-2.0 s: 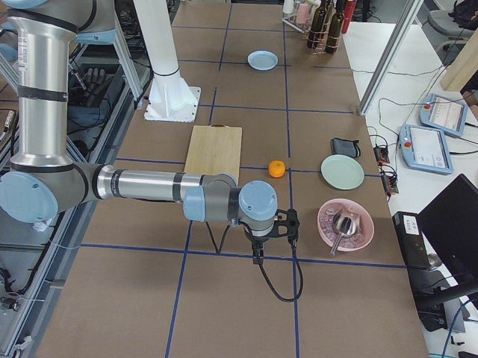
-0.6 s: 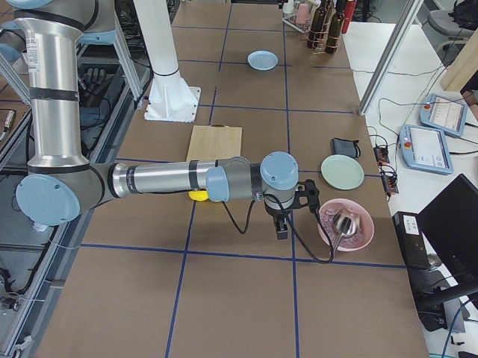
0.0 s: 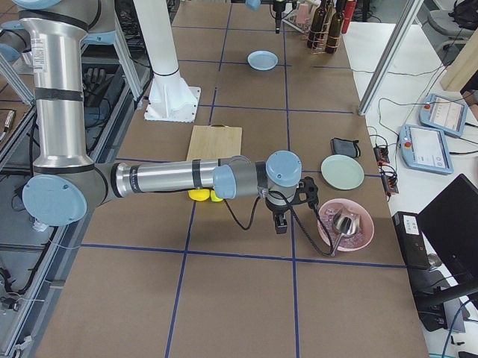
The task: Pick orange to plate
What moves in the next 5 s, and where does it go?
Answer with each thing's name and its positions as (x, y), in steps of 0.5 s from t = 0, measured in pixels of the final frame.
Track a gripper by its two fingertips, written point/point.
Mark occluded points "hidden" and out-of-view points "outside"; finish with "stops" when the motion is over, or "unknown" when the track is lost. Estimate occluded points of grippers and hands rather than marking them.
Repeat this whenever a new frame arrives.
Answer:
light blue plate: (262, 60) (262, 60) (262, 60) (262, 60) (262, 60) (262, 60) (265, 58) (273, 51) (281, 55) (280, 72) (271, 94)
robot's left gripper: (277, 27)/(276, 33) (266, 41)/(268, 47) (265, 44)/(266, 50) (262, 48)/(263, 55) (261, 52)/(261, 57) (261, 54)/(261, 56) (261, 53)/(261, 53) (266, 41)/(266, 42) (282, 40)/(282, 40) (272, 63)/(272, 64) (263, 87)/(263, 87)
robot's right gripper: (274, 202)/(279, 227) (277, 194)/(280, 220) (280, 187)/(283, 212) (280, 184)/(283, 209) (280, 183)/(283, 209) (280, 180)/(283, 206) (280, 178)/(283, 203) stops

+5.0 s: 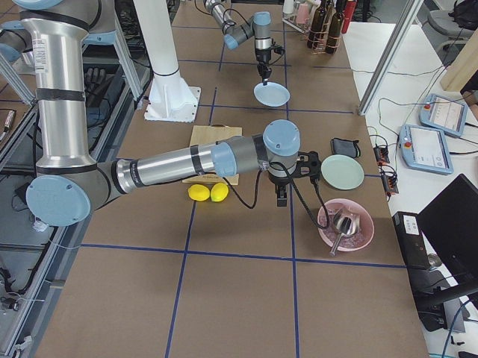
light blue plate: (272, 94) (267, 100) (265, 104) stops
orange: hidden hidden hidden (276, 169) (276, 169) (276, 169) (276, 169) (276, 169) (276, 169) (276, 169) (276, 159)
robot's left gripper: (263, 86)/(264, 86) (258, 94)/(259, 94) (258, 93)/(259, 94) (262, 82)/(267, 86) (269, 64)/(273, 71) (278, 39)/(280, 48) (282, 23)/(283, 33) stops
robot's right gripper: (280, 175)/(281, 201) (280, 173)/(281, 199) (280, 173)/(281, 198) (278, 166)/(279, 190) (277, 156)/(278, 177) (276, 150)/(280, 168) (277, 149)/(281, 166) (275, 156)/(280, 171) (273, 161)/(278, 175) (273, 161)/(278, 175) (277, 153)/(282, 164)

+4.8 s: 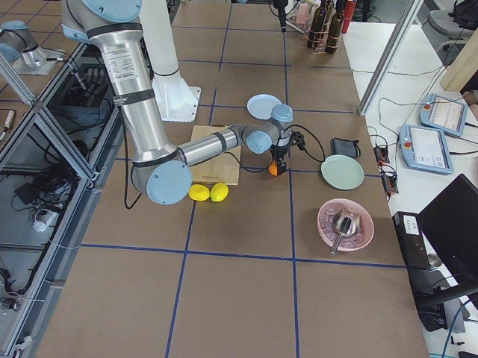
orange: (276, 169) (276, 141) (275, 114) (268, 104) stops
robot's left gripper: (281, 24)/(282, 33) (283, 22)/(282, 31) (286, 12)/(282, 22) (287, 6)/(283, 16) (288, 5)/(283, 15) (288, 5)/(284, 15) (289, 3)/(285, 13) outside outside outside outside
robot's right gripper: (275, 160)/(280, 171) (281, 135)/(286, 146) (276, 109)/(279, 119) (266, 99)/(267, 108) (263, 99)/(264, 108) (264, 98)/(266, 108) (269, 92)/(270, 104) (276, 84)/(278, 97) (283, 99)/(287, 114) (290, 135)/(297, 153) (291, 184)/(300, 206)

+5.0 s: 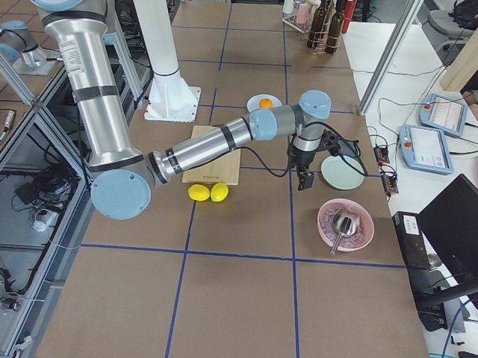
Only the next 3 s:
robot's right gripper: (291, 180)/(301, 201) (275, 220)/(281, 246) (268, 227)/(271, 254) (272, 231)/(276, 258) stops

